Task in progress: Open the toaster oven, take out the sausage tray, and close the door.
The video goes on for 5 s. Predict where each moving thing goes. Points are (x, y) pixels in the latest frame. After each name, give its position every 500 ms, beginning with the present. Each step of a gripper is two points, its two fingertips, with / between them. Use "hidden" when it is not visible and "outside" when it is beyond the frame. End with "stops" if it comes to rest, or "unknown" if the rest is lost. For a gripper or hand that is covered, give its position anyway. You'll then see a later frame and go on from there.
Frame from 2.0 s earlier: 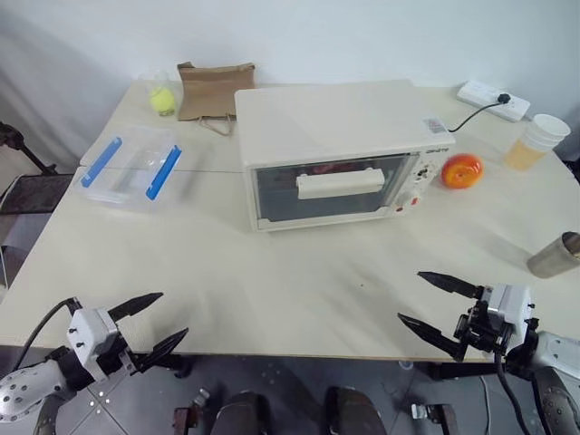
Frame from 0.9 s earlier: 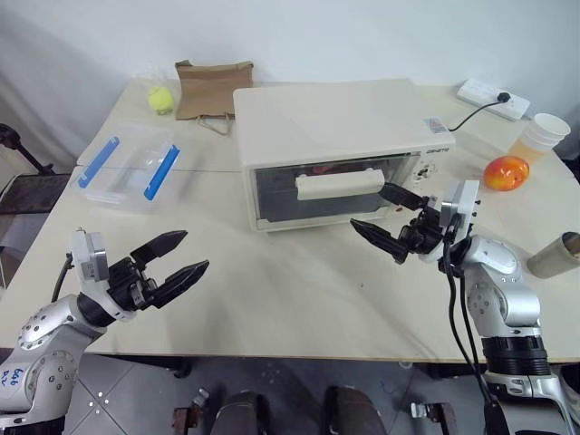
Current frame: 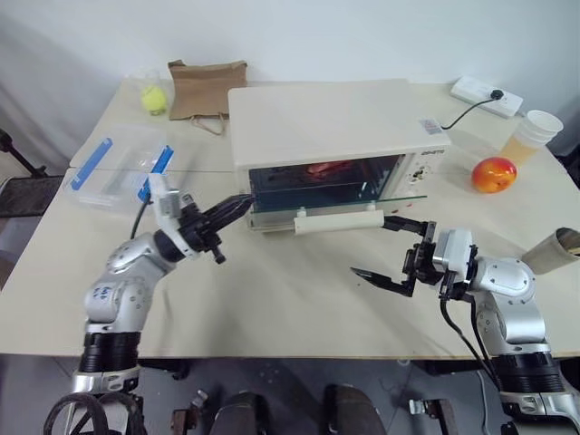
glass toaster oven door with white handle: (330, 213) (343, 236) (333, 258) (327, 259) (324, 260) (321, 261) (319, 261) (320, 261) (324, 260) stops
ridged metal tray: (313, 163) (326, 162) (321, 162) (315, 162) (312, 163) (310, 165) (307, 167) (312, 186) (321, 208) (331, 220) (329, 230)
red sausage on a skewer: (331, 169) (344, 169) (339, 169) (333, 169) (331, 169) (329, 171) (328, 173) (340, 195) (354, 219) (366, 229) (367, 238)
red sausage on a skewer: hidden hidden hidden hidden hidden hidden hidden hidden (310, 209) (320, 217) (318, 226)
red sausage on a skewer: hidden hidden hidden hidden hidden hidden hidden hidden (343, 198) (353, 208) (351, 214)
red-orange round fruit: (494, 175) (498, 176) (480, 175) (467, 168) (458, 167) (443, 162) (429, 157) (431, 158) (440, 162) (447, 163) (438, 159)
left gripper: (252, 194)/(254, 198) (280, 222)/(282, 226) (283, 251)/(285, 254) (237, 233)/(253, 256) (220, 222)/(245, 250) (240, 209)/(262, 238) (259, 197)/(279, 227) (256, 193)/(276, 222) (250, 192)/(270, 219) (248, 201)/(266, 227) (273, 231)/(276, 240)
right gripper: (375, 219)/(350, 268) (419, 250)/(395, 291) (478, 233)/(440, 270) (370, 177)/(341, 215) (361, 172)/(326, 182) (342, 178)/(323, 185) (323, 184)/(321, 188) (329, 206)/(329, 210) (337, 230)/(339, 235) (350, 241)/(351, 246) (351, 251)/(351, 255)

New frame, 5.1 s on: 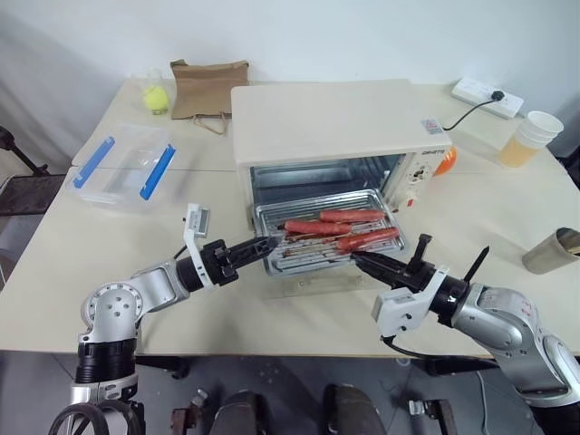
glass toaster oven door with white handle: (325, 259) (327, 259) (326, 259) (325, 259) (325, 259) (325, 259) (323, 258) (326, 240) (324, 189) (326, 189) (338, 190)
ridged metal tray: (329, 232) (326, 234) (318, 236) (277, 255) (214, 279) (170, 291) (138, 264) (139, 262) (158, 275) (209, 300) (281, 291)
red sausage on a skewer: (367, 239) (362, 241) (356, 249) (318, 264) (259, 270) (210, 266) (176, 240) (173, 239) (194, 255) (240, 288) (295, 285)
red sausage on a skewer: (317, 227) (313, 231) (305, 241) (266, 258) (205, 283) (163, 295) (135, 272) (138, 268) (155, 281) (197, 300) (262, 279)
red sausage on a skewer: (351, 216) (347, 218) (343, 230) (302, 236) (238, 250) (188, 254) (149, 230) (151, 233) (172, 246) (225, 269) (288, 260)
red-orange round fruit: (437, 159) (446, 160) (439, 158) (438, 160) (438, 160) (437, 160) (436, 159) (440, 158) (439, 158) (440, 158) (450, 159)
left gripper: (278, 237)/(278, 243) (284, 244)/(284, 248) (277, 248)/(276, 253) (241, 272)/(241, 277) (184, 306)/(186, 311) (149, 325)/(152, 330) (128, 304)/(133, 308) (134, 298)/(138, 302) (146, 311)/(150, 314) (179, 327)/(181, 332) (238, 305)/(238, 310)
right gripper: (351, 253)/(352, 257) (345, 256)/(346, 260) (345, 255)/(345, 267) (358, 244)/(350, 280) (401, 237)/(386, 274) (425, 242)/(418, 256) (414, 260)/(413, 263) (387, 245)/(386, 249) (395, 208)/(393, 219) (407, 248)/(398, 286) (439, 279)/(426, 327)

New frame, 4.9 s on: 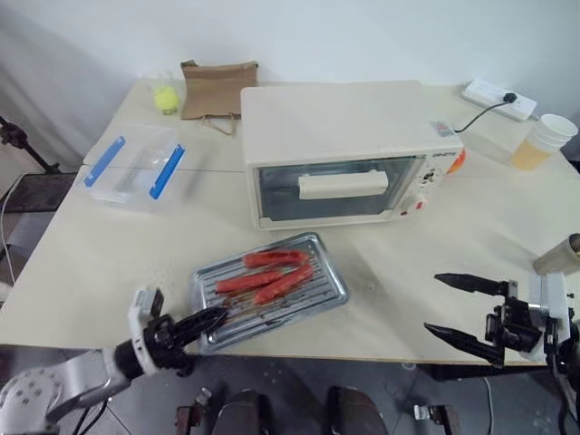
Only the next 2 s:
glass toaster oven door with white handle: (333, 189) (354, 192) (364, 196) (357, 197) (324, 194)
ridged metal tray: (269, 292) (329, 288) (347, 292) (343, 296) (320, 295)
red sausage on a skewer: (284, 285) (340, 287) (361, 298) (357, 299) (333, 290)
red sausage on a skewer: (249, 282) (313, 269) (335, 272) (334, 275) (311, 275)
red sausage on a skewer: (275, 259) (340, 263) (362, 272) (360, 274) (335, 272)
red-orange round fruit: (446, 158) (468, 165) (480, 173) (473, 171) (439, 161)
left gripper: (227, 308)/(227, 314) (283, 291)/(282, 295) (306, 287)/(304, 291) (302, 290)/(301, 294) (254, 296)/(256, 301)
right gripper: (434, 276)/(423, 324) (457, 290)/(437, 339) (465, 297)/(443, 345) (462, 299)/(443, 351) (452, 294)/(438, 346)

